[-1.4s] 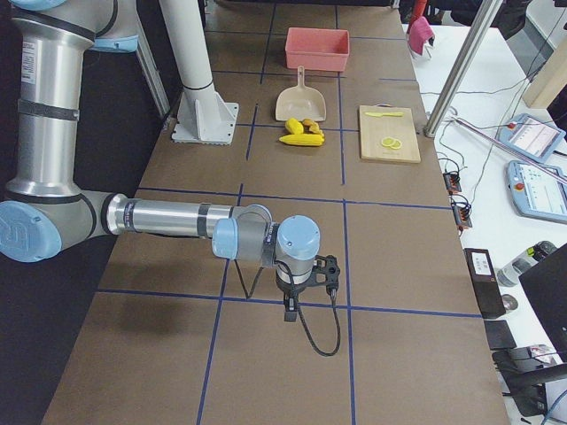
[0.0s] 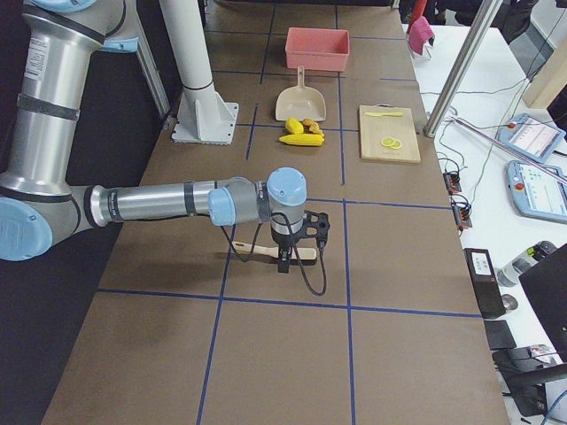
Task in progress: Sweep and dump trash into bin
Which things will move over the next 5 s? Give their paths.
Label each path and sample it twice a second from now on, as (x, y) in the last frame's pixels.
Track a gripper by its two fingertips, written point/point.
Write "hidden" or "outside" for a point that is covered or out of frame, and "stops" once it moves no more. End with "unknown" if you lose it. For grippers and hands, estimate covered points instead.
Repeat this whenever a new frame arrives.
beige hand brush with black bristles: (278, 254) (278, 254) (278, 254) (278, 254) (280, 240) (283, 222) (288, 203) (291, 187) (291, 176) (290, 172) (289, 171)
robot's left gripper: outside outside outside outside outside outside/(327, 1) (338, 2)/(327, 8) (330, 29)/(314, 32) (320, 57)/(302, 56) (316, 73)/(298, 72) (316, 83)/(299, 82)
robot's right gripper: (288, 242)/(285, 270) (273, 230)/(270, 255) (265, 237)/(262, 260) (261, 243)/(260, 258) (260, 243)/(260, 249) (264, 220)/(264, 227) (272, 201)/(272, 207) (275, 183)/(276, 188) (275, 171)/(275, 176) stops

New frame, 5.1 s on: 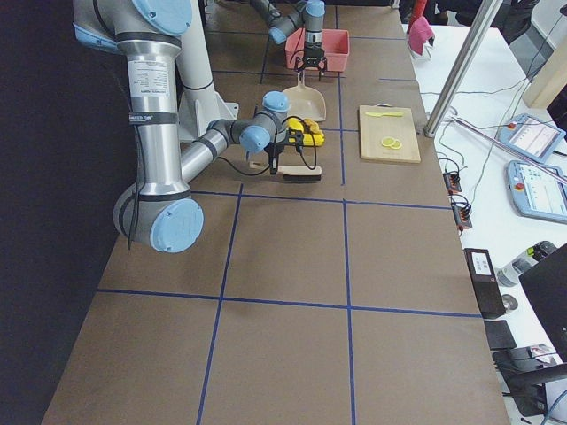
robot's left gripper: (316, 84)/(298, 83) (313, 85)/(296, 84) (309, 86)/(292, 83) (305, 90)/(288, 88) (303, 93)/(289, 91) (299, 93)/(292, 93) (301, 92)/(295, 91) (305, 90)/(298, 89) (305, 89)/(299, 88) (304, 92)/(297, 91) (303, 94)/(296, 93)

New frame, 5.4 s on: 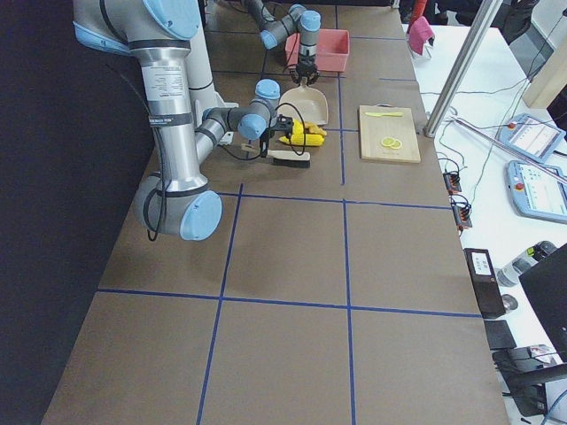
beige hand brush with black bristles: (279, 156) (283, 146) (286, 136) (287, 129) (288, 123) (287, 118) (286, 114) (285, 111) (284, 111) (283, 114) (282, 115)
yellow corn cob: (302, 140) (303, 135) (304, 130) (303, 124) (302, 117) (302, 112) stops
yellow lemon-like toy: (294, 127) (292, 123) (289, 120) (289, 115) (290, 109) (290, 105) (291, 103) stops
tan ginger root: (315, 128) (315, 127) (316, 125) (316, 118) (316, 109) (316, 105) stops
robot's right gripper: (264, 151)/(264, 155) (269, 140)/(268, 145) (272, 133)/(272, 138) (274, 128)/(274, 132) (275, 121)/(275, 125) (273, 116)/(273, 120) (272, 111)/(272, 116) (271, 107)/(271, 111) (270, 109)/(270, 113) (268, 112)/(268, 116) (267, 115)/(267, 119)

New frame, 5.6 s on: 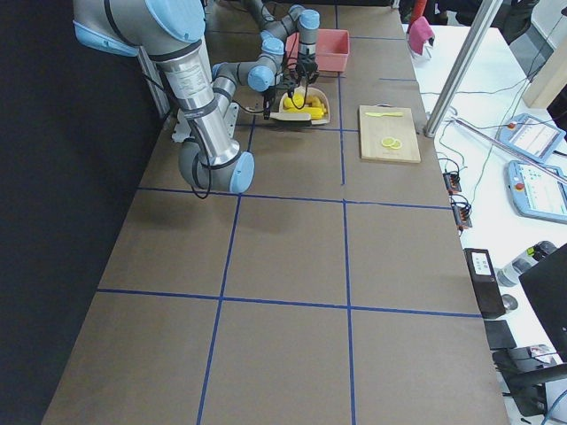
beige hand brush with black bristles: (282, 117) (284, 124) (287, 130) (289, 134) (290, 135) (290, 135) (289, 136) stops
beige dustpan: (305, 102) (313, 93) (320, 83) (330, 64) (341, 37) (343, 21) (341, 18) (339, 16) (337, 10) stops
yellow corn cob: (304, 112) (312, 102) (320, 91) (330, 70) (341, 41) (343, 27) (341, 24) (339, 22) (326, 33) (306, 53) (305, 54)
yellow lemon-like toy: (294, 102) (301, 93) (308, 83) (316, 64) (326, 37) (329, 24) (328, 19) (328, 15) (324, 15) (317, 21) (319, 32)
tan ginger root: (315, 103) (322, 93) (329, 84) (337, 64) (345, 36) (347, 20) (347, 17) (347, 13) (338, 21) (324, 38) hidden
robot's left gripper: (302, 94)/(296, 94) (303, 93)/(296, 92) (314, 79)/(308, 79) (326, 59)/(320, 58) (331, 34)/(325, 34) (333, 21)/(327, 22) (335, 16)/(329, 16) (335, 10)/(329, 10) outside outside outside
robot's right gripper: (266, 116)/(266, 120) (271, 126)/(271, 130) (272, 132)/(272, 136) (273, 133)/(273, 137) (274, 134)/(274, 138) (273, 134)/(273, 137) (273, 134)/(273, 138) (272, 136)/(272, 140) stops

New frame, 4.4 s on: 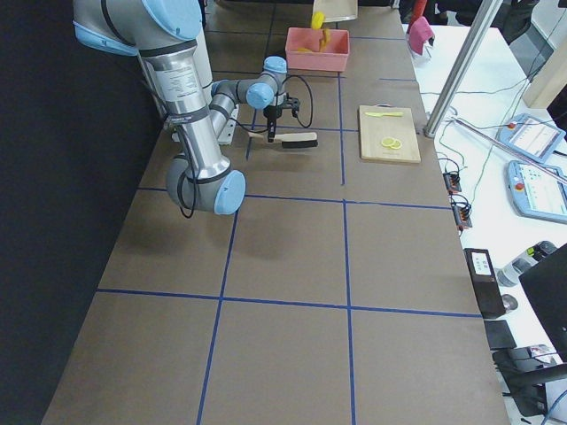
beige dustpan: (335, 4) (336, 6) (337, 9) (337, 16) (329, 39) (320, 61) (310, 80) (299, 99) (299, 101) stops
yellow lemon-like toy: (317, 19) (318, 31) (320, 42) (321, 51) hidden hidden hidden (321, 51) stops
robot's left gripper: outside outside outside (335, 5)/(329, 6) (329, 32)/(323, 32) (311, 59)/(304, 58) (301, 78)/(295, 77) (297, 93)/(291, 92) (298, 97)/(290, 95) (306, 93)/(289, 90) (319, 77)/(301, 76)

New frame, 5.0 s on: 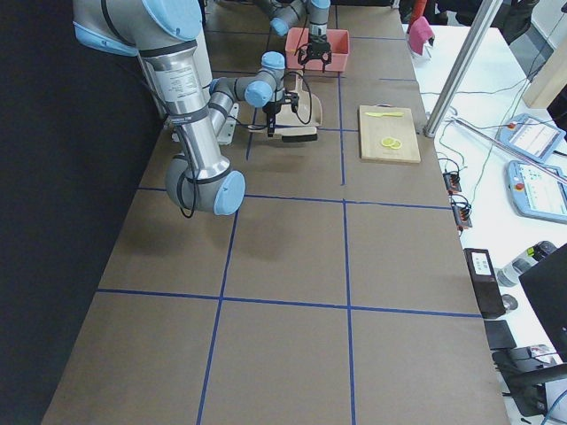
beige hand brush with black bristles: (286, 133) (286, 133) (286, 134) (286, 135) (293, 140) (301, 146) (308, 151) (304, 178) (298, 209) (291, 238) (281, 248)
robot's left gripper: (319, 76)/(301, 76) (334, 49)/(318, 52) (339, 19)/(327, 26) (325, 2)/(321, 10) outside/(310, 2) outside stops
robot's right gripper: (270, 132)/(270, 136) (270, 133)/(270, 137) (270, 133)/(270, 137) (270, 135)/(270, 139) (270, 134)/(270, 138) (278, 133)/(278, 137) (290, 147)/(290, 151) (295, 182)/(296, 188) (278, 218)/(279, 224) (271, 234)/(271, 241) (261, 244)/(261, 250)

